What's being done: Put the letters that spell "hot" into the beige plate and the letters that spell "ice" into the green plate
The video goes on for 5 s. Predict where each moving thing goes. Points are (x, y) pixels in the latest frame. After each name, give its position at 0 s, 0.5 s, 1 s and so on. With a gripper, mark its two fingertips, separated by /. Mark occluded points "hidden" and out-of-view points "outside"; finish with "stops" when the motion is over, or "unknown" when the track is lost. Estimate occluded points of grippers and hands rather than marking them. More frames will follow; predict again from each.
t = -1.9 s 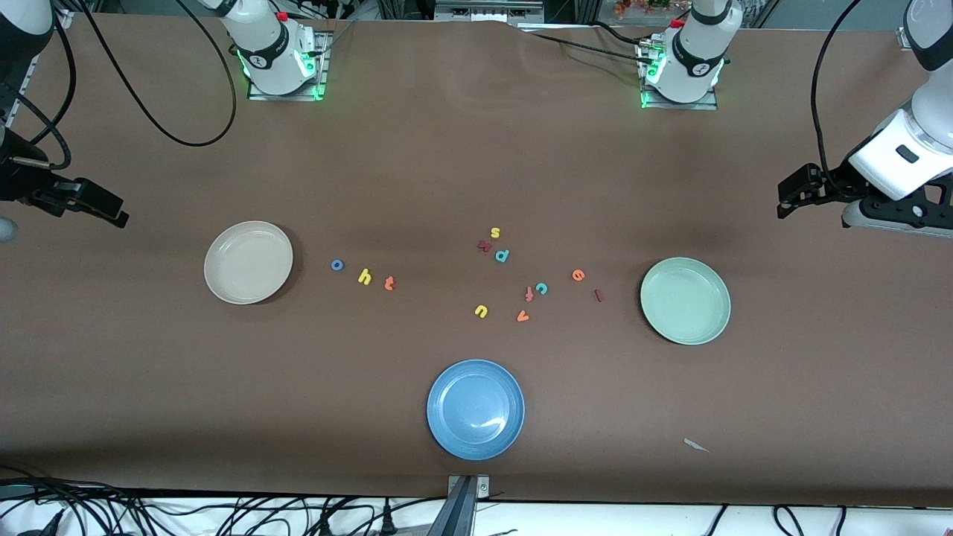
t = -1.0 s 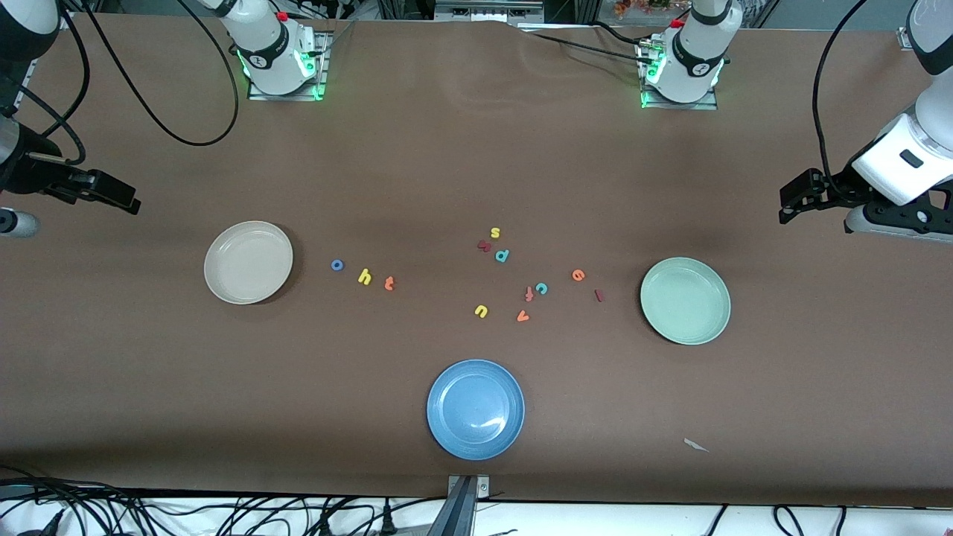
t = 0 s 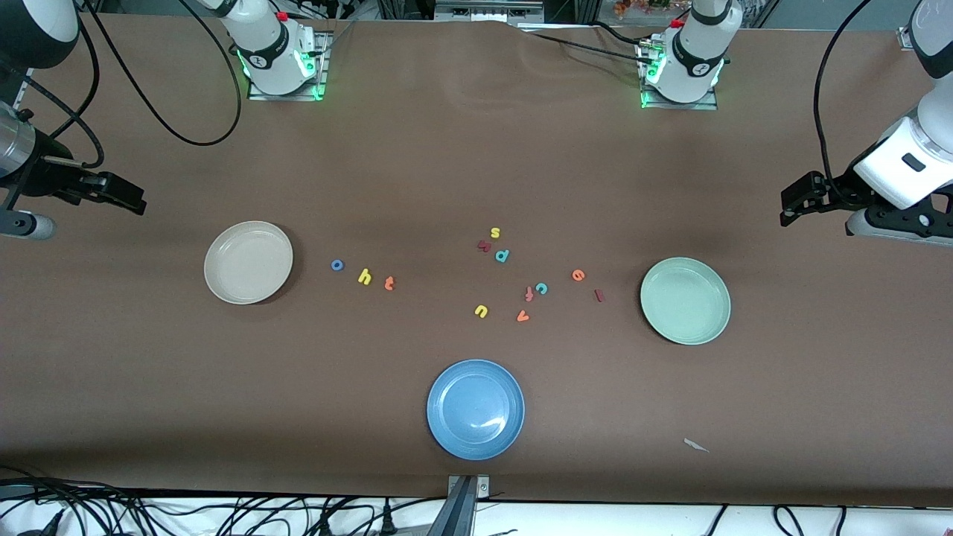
robot's left gripper: (783, 221)/(842, 230) (782, 217)/(841, 226) (782, 216)/(841, 225) (782, 213)/(840, 221) (782, 213)/(840, 221) (782, 213)/(841, 221) (782, 212)/(841, 221) (783, 213)/(842, 221) (782, 212)/(841, 220) (710, 196)/(763, 213) (619, 239)/(660, 260)
robot's right gripper: (83, 201)/(141, 209) (84, 201)/(142, 210) (86, 202)/(143, 211) (86, 202)/(143, 211) (86, 202)/(144, 211) (87, 204)/(144, 213) (87, 206)/(145, 214) (88, 206)/(145, 214) (88, 206)/(145, 214) (93, 205)/(150, 214) (202, 232)/(254, 237)

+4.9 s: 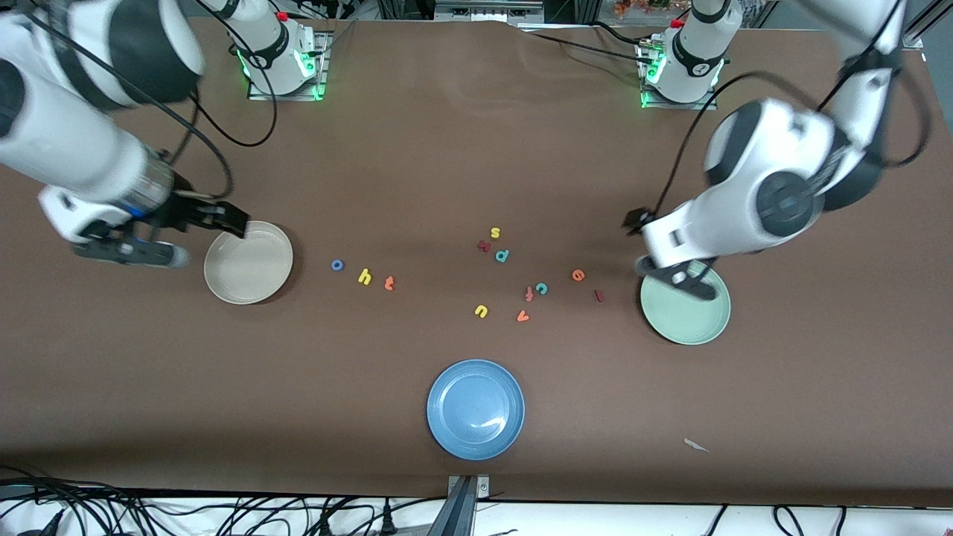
teal letter c: (541, 287) hidden hidden hidden hidden hidden hidden hidden hidden hidden (679, 302)
robot's left gripper: (633, 230)/(676, 250) (547, 261)/(582, 286) (525, 272)/(551, 293) (533, 277)/(555, 297) (531, 279)/(550, 297) (540, 287)/(547, 295) (593, 282)/(602, 290) (669, 295)/(678, 303) (672, 296)/(683, 306) (633, 280)/(663, 309) (580, 261)/(619, 274)
robot's right gripper: (187, 227)/(240, 233) (254, 254)/(301, 257) (291, 259)/(331, 261) (306, 258)/(344, 259) (314, 260)/(344, 261) (321, 264)/(346, 265) (325, 265)/(342, 265) (327, 265)/(338, 265) (324, 261)/(336, 261) (242, 254)/(254, 255) (221, 253)/(233, 253)

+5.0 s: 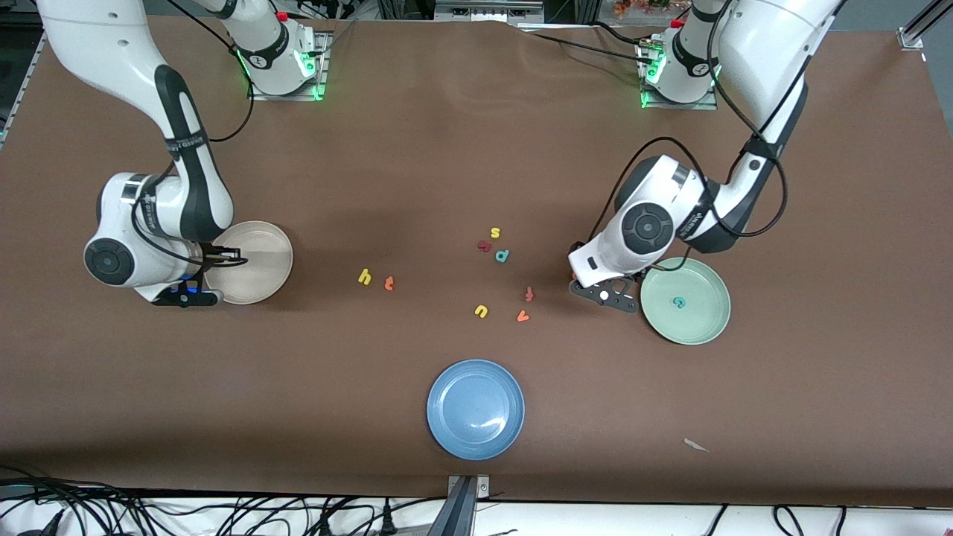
yellow letter h: (365, 275) (365, 275) (365, 275) (365, 275) hidden hidden hidden hidden (350, 271) (299, 262) (255, 255)
robot's left gripper: (580, 261)/(619, 274) (553, 263)/(591, 262) (562, 271)/(580, 270) (571, 274)/(582, 274) (631, 282)/(643, 283) (653, 287)/(668, 289) (604, 278)/(643, 286) (580, 287)/(617, 285) (588, 295)/(602, 294) (594, 297)/(598, 296) (620, 297)/(625, 297)
robot's right gripper: (221, 253)/(233, 253) (211, 257)/(240, 257) (254, 256)/(293, 265) (326, 273)/(361, 286) (342, 277)/(375, 289) (346, 276)/(374, 286) (351, 277)/(371, 285) (356, 280)/(366, 283) (338, 271)/(349, 275) (246, 264)/(258, 266) (248, 259)/(262, 260)

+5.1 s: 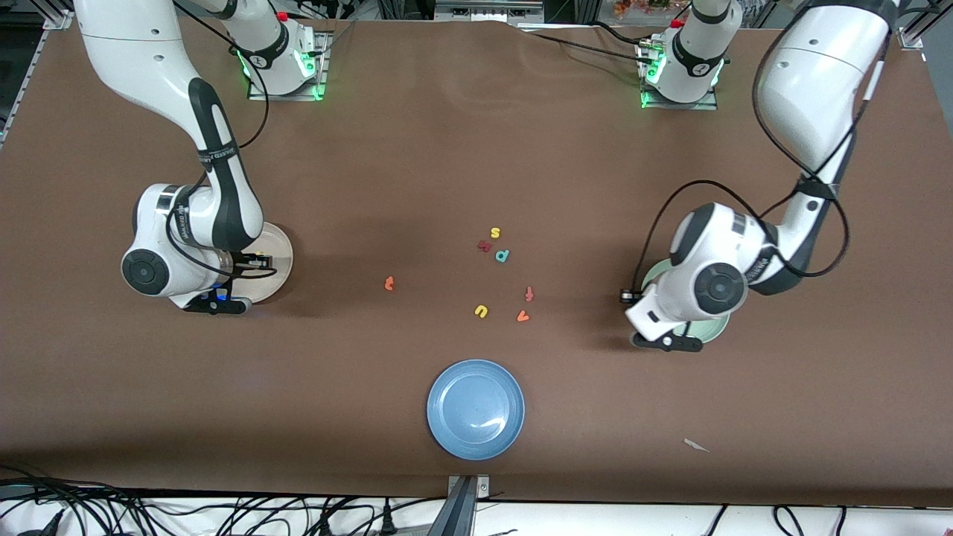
orange letter t: (389, 283) (389, 283) (389, 283) hidden hidden hidden hidden hidden hidden hidden (247, 250)
robot's left gripper: (637, 300)/(641, 301) (670, 299)/(674, 300) (669, 292)/(673, 293) (664, 282)/(672, 284) (656, 283)/(690, 292) (663, 276)/(709, 289) (695, 256)/(750, 269) (761, 240)/(819, 249) (765, 217)/(826, 226) (767, 193)/(827, 202) (769, 197)/(828, 205)
robot's right gripper: (243, 259)/(266, 260) (266, 269)/(306, 274) (332, 274)/(371, 280) (364, 279)/(400, 288) (371, 280)/(401, 287) (382, 281)/(396, 285) (381, 282)/(388, 284) (292, 268)/(300, 269) (230, 247)/(238, 248) (231, 245)/(248, 246) (179, 250)/(223, 253)

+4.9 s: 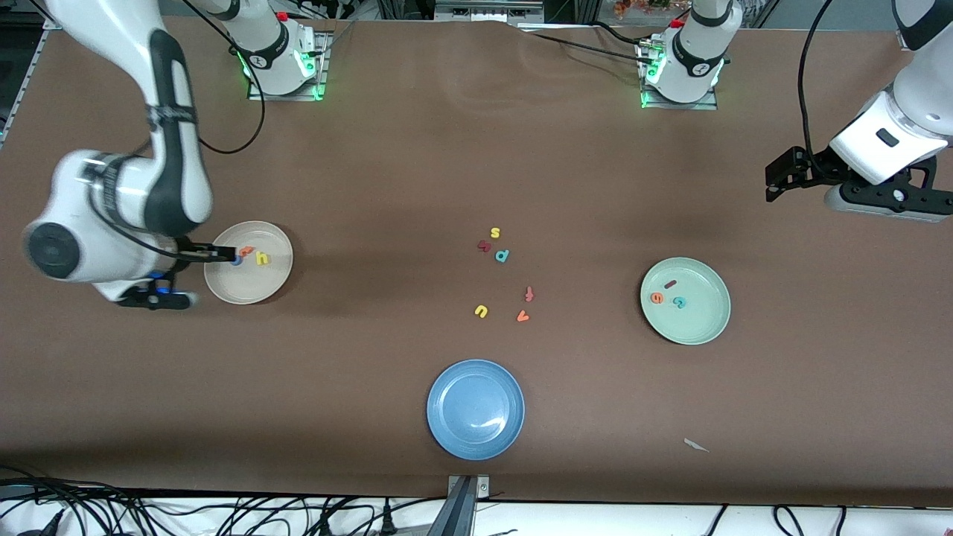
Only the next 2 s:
robot's right gripper: (189, 250)/(231, 253) (127, 240)/(179, 242) (85, 232)/(141, 235) (65, 233)/(124, 237) (52, 234)/(109, 239)

